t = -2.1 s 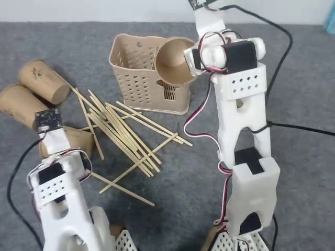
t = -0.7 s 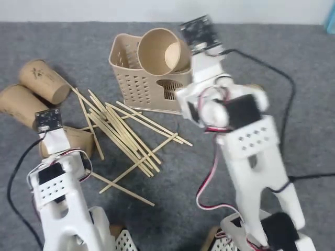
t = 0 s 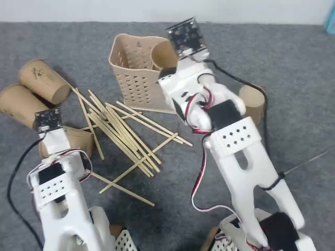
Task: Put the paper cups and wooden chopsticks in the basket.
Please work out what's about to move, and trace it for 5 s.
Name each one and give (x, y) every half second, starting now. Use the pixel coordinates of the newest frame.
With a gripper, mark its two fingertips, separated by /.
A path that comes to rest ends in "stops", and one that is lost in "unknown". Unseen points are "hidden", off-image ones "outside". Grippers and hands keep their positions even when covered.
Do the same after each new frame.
brown paper cup: (247, 106) hidden (247, 106) (267, 110) (286, 122) (289, 124) (289, 124) (289, 124) (289, 124) (310, 133) (330, 141)
right gripper: (163, 72)/(181, 67) (216, 69)/(238, 66) (251, 92)/(269, 93) (294, 106)/(309, 110) (316, 110)/(330, 115) (274, 111)/(290, 113) (267, 110)/(281, 111) (287, 115)/(299, 116) (244, 98)/(258, 98) (284, 115)/(296, 117) (325, 131)/(334, 135)

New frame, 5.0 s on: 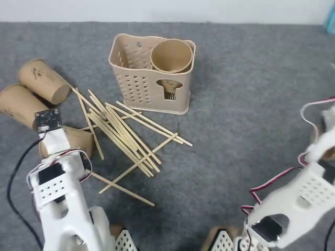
brown paper cup: (330, 141) hidden hidden hidden hidden hidden hidden hidden (224, 35) (181, 36) (176, 44)
right gripper: (325, 131)/(334, 135) outside outside outside outside outside outside outside (213, 44)/(218, 42) (166, 47)/(171, 44) (162, 52)/(168, 49)

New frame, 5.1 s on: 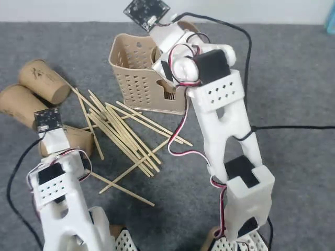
brown paper cup: (175, 46) (171, 60) stops
brown paper cup: (66, 143) (66, 143) (66, 143) (66, 143) (66, 143) (66, 143) (66, 143) (65, 146) (64, 148) (72, 147) (93, 149)
left gripper: (64, 152)/(70, 150) (64, 152)/(70, 150) (64, 152)/(70, 150) (64, 152)/(70, 150) (64, 152)/(70, 150) (64, 152)/(70, 150) (64, 152)/(70, 150) (43, 150)/(50, 147) (24, 148)/(32, 144) (38, 144)/(46, 140) (68, 142)/(77, 141)
right gripper: (161, 53)/(167, 50) (166, 54)/(177, 48) (182, 54)/(194, 48) (190, 58)/(203, 54) (189, 63)/(201, 58) (187, 68)/(200, 63) (208, 96)/(221, 91) (225, 134)/(236, 130) (232, 160)/(240, 157) (231, 161)/(239, 159) (230, 163)/(238, 160)

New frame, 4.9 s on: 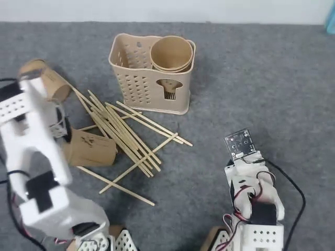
brown paper cup: (90, 149) (107, 149) (106, 151) (107, 151) (108, 153) (109, 156) (103, 155) (97, 155) (89, 144) (83, 99) (92, 61)
brown paper cup: (44, 81) (40, 83) stops
wooden chopstick: (114, 185) (114, 185) (114, 185) (114, 185) (114, 185) (113, 186) (110, 191) (106, 196) (104, 199) stops
left gripper: (60, 142)/(69, 140) (98, 143)/(111, 144) (96, 137)/(115, 137) (98, 143)/(118, 146) (105, 144)/(123, 147) (110, 143)/(126, 147) (107, 144)/(119, 146) (104, 144)/(112, 146) (95, 134)/(100, 135) (86, 90)/(91, 91) (98, 55)/(105, 56)

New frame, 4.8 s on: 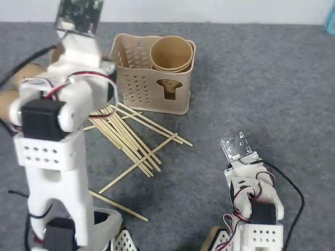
brown paper cup: (80, 63) (110, 59) (140, 56) (170, 52) (171, 57) stops
left gripper: (85, 56)/(91, 58) (116, 53)/(126, 53) (146, 49)/(162, 49) (177, 46)/(198, 45) (175, 47)/(206, 42) (170, 53)/(185, 50) (161, 44)/(172, 42) (59, 20)/(74, 14) outside outside (4, 105)/(11, 97)

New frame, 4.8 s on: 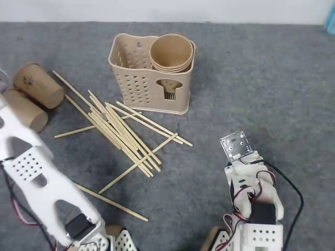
brown paper cup: (21, 110) (28, 117) (36, 123) (47, 131) (53, 138) (53, 142) (53, 142) (51, 137) (49, 107) (48, 64) (133, 28)
left gripper: (1, 104)/(8, 96) (8, 106)/(15, 99) (16, 109)/(22, 102) (30, 120)/(37, 115) (38, 130)/(45, 125) (33, 134)/(42, 130) (29, 140)/(38, 135) (32, 138)/(39, 135) (32, 107)/(37, 104) (32, 63)/(37, 60) (113, 35)/(118, 33)

